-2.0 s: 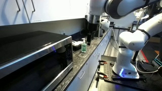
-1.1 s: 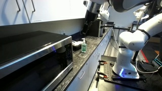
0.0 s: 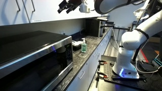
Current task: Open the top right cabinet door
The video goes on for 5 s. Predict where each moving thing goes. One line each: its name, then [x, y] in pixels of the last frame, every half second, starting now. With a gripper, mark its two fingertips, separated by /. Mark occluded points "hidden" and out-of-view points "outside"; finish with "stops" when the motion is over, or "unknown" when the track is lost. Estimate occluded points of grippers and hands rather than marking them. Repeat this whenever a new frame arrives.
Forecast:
gripper: [66, 12]/[59, 12] [63, 17]/[56, 16] [58, 13]/[50, 11] [51, 9]/[41, 7] [47, 8]/[36, 7] [42, 8]/[34, 7] [36, 6]/[35, 6] [36, 5]/[36, 5] [43, 6]/[43, 6] [49, 10]/[49, 10] [50, 11]/[50, 11]

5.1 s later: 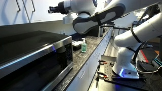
white cabinet door with metal handle: [49, 10] [49, 10] [49, 10] [49, 10] [49, 10] [49, 10] [49, 10] [49, 10] [51, 10] [52, 10] [55, 10]
gripper: [50, 11]/[49, 11] [50, 13]/[44, 12] [49, 13]/[40, 12] [49, 13]/[39, 12] [46, 12]/[36, 12] [42, 8]/[31, 8] [38, 6]/[32, 7] [32, 7]/[31, 7] [34, 6]/[33, 6] [40, 6]/[39, 6] [46, 6]/[45, 6]

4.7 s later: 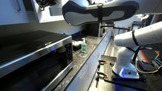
white cabinet door with metal handle: [53, 10] [57, 10] [61, 10] [66, 10] [70, 10] [73, 11] [74, 11] [73, 11] [72, 11] [71, 11] [70, 11]
gripper: [43, 6]/[41, 6] [50, 6]/[49, 6] [59, 6]/[58, 6] [67, 6]/[66, 5] [76, 5]/[75, 5] [80, 5]/[78, 5] [80, 5]/[79, 5] [84, 5]/[78, 5] [87, 5]/[77, 5] [84, 4]/[75, 2] [79, 6]/[70, 3]

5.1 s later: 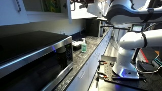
gripper: [79, 7]/[70, 3] [80, 8]/[72, 3] [82, 10]/[74, 5] [83, 11]/[75, 6] [86, 16]/[78, 11] [87, 18]/[80, 13] [91, 22]/[84, 18] [102, 24]/[97, 21] [102, 25]/[96, 20] [101, 26]/[94, 21] [101, 26]/[94, 22]

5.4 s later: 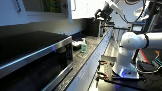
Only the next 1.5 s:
gripper: [101, 25]/[94, 21] [101, 24]/[94, 20] [102, 22]/[95, 18] [101, 21]/[96, 17]

